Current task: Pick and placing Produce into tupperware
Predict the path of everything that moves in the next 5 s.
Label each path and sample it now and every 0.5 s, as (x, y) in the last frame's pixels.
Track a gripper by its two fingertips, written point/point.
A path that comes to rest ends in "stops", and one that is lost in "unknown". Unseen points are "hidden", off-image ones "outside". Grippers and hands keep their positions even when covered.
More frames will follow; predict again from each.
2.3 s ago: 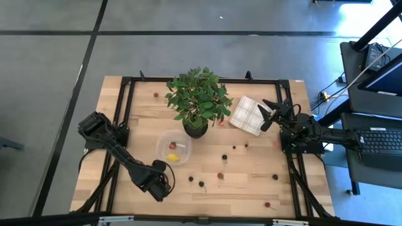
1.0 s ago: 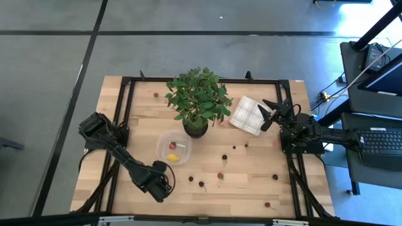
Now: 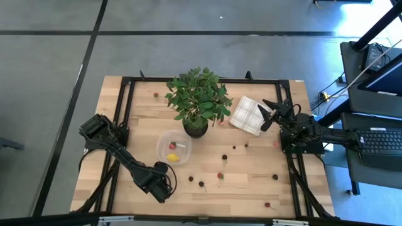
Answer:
red strawberry: (173, 145) (173, 145) (173, 145) hidden hidden (180, 137) hidden hidden hidden hidden hidden
robot's left gripper: (155, 180)/(160, 184) (155, 180)/(159, 184) (155, 180)/(159, 183) (159, 169)/(162, 172) (165, 154)/(167, 157) (164, 156)/(166, 159) (170, 141)/(172, 144) (172, 138)/(174, 140) stops

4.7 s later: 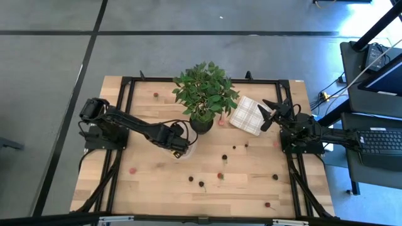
robot's left gripper: (172, 138)/(175, 141) (172, 138)/(175, 141) (171, 137)/(176, 143) (161, 150)/(165, 158) (144, 160)/(148, 168) (137, 168)/(143, 175) (136, 167)/(141, 176) (133, 168)/(138, 175) (128, 170)/(133, 177) (128, 168)/(134, 173) (129, 167)/(135, 172)

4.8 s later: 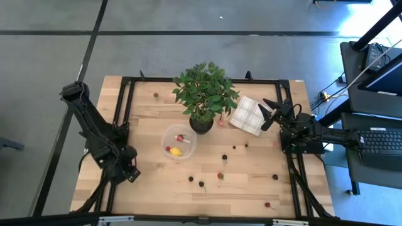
robot's left gripper: (129, 168)/(134, 174) (131, 167)/(136, 173) (130, 169)/(136, 175) (130, 169)/(136, 174) (130, 169)/(136, 174) (131, 169)/(136, 174) (132, 170)/(134, 173) (132, 170)/(135, 173) (144, 163)/(146, 166) (158, 144)/(161, 147) (173, 140)/(175, 143)

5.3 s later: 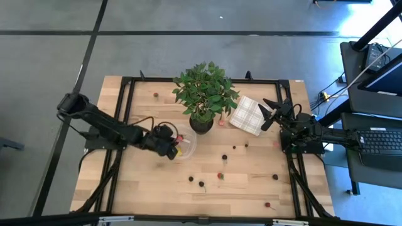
robot's left gripper: (176, 140)/(179, 143) (177, 138)/(178, 140) (173, 139)/(175, 140) (171, 140)/(173, 141) (172, 140)/(173, 141) (171, 138)/(175, 142) (170, 140)/(174, 144) (166, 112)/(170, 117) (152, 95)/(159, 97) (153, 91)/(160, 92) (153, 91)/(159, 91)

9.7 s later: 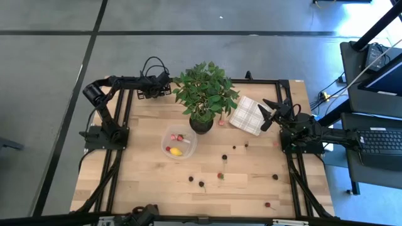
robot's left gripper: (151, 94)/(157, 94) (153, 94)/(158, 93) (152, 96)/(158, 95) (153, 97)/(159, 96) (155, 97)/(158, 97) (155, 96)/(159, 96) (156, 92)/(160, 92) (164, 100)/(168, 101) (176, 126)/(179, 129) (179, 142)/(182, 146) (179, 143)/(182, 147)

